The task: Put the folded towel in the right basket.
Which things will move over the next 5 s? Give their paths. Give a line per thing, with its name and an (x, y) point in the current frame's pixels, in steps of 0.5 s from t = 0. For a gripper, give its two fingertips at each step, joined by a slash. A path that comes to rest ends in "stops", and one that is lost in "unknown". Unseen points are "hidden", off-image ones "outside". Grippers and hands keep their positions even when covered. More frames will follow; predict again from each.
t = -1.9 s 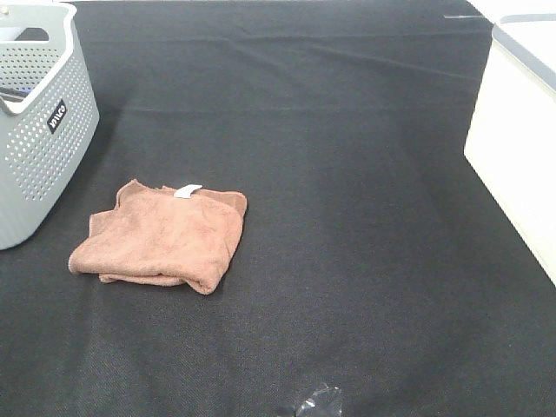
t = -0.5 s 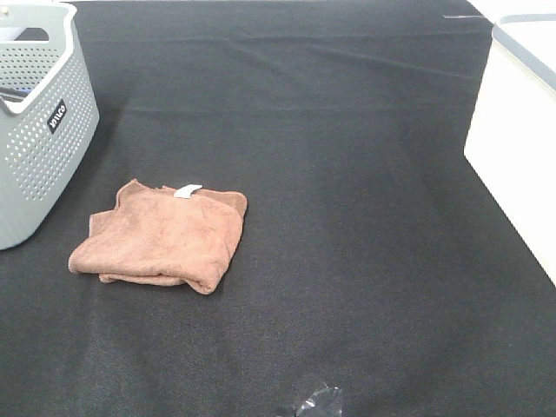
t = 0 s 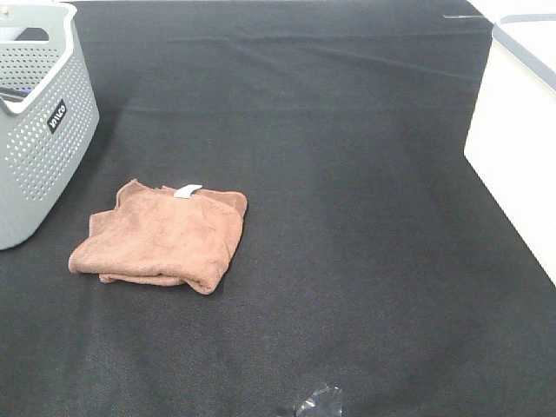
folded brown towel: (162, 236) (162, 236) (162, 236) (162, 236) (162, 236) (162, 236) (162, 236) (162, 236) (157, 238) (121, 253) (113, 269)
black robot gripper: outside outside outside outside outside outside (292, 161)/(355, 194) (252, 187)/(306, 223) (204, 195)/(251, 234) (104, 235)/(151, 250) (118, 259)/(132, 258)

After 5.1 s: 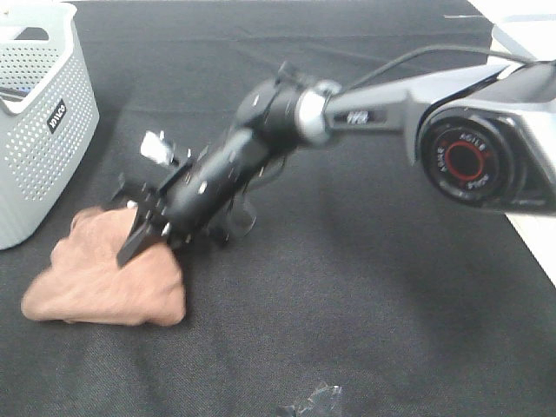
folded brown towel: (112, 271) (244, 138) (426, 57) hidden hidden hidden hidden hidden hidden hidden hidden
black robot gripper: (120, 262)/(129, 259) (150, 157)/(159, 159) outside outside outside outside outside outside outside outside outside

